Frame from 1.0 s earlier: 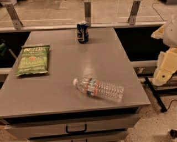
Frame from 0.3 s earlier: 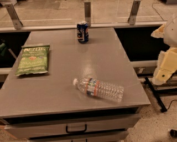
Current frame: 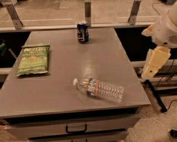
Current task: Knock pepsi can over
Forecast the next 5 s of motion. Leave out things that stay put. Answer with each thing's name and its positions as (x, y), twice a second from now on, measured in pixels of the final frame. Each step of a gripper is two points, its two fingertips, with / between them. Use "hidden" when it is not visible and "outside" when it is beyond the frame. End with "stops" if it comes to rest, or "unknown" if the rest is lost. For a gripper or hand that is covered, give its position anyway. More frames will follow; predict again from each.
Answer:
robot gripper with yellow fingers: (145, 77)/(143, 33) (123, 59)/(123, 17) (116, 52)/(118, 12) (113, 49)/(118, 12) (105, 42)/(114, 11) (94, 39)/(105, 14) (82, 37)/(93, 16) (77, 38)/(85, 19) (73, 40)/(81, 21) (75, 40)/(78, 19) (76, 44)/(75, 21)

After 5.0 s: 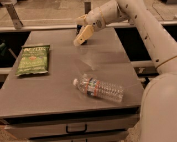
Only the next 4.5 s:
blue pepsi can: (82, 34) (81, 33) (81, 33) (81, 33) (81, 34) (80, 34) (77, 35) (72, 39) (60, 50) (63, 53)
robot gripper with yellow fingers: (76, 44)/(75, 21) (83, 40)/(83, 15) (88, 36)/(90, 11) (84, 39)/(88, 15) (85, 41)/(90, 18) (82, 45)/(85, 22) (78, 48)/(80, 24) (78, 48)/(75, 24) (80, 49)/(74, 25) (92, 40)/(94, 14)

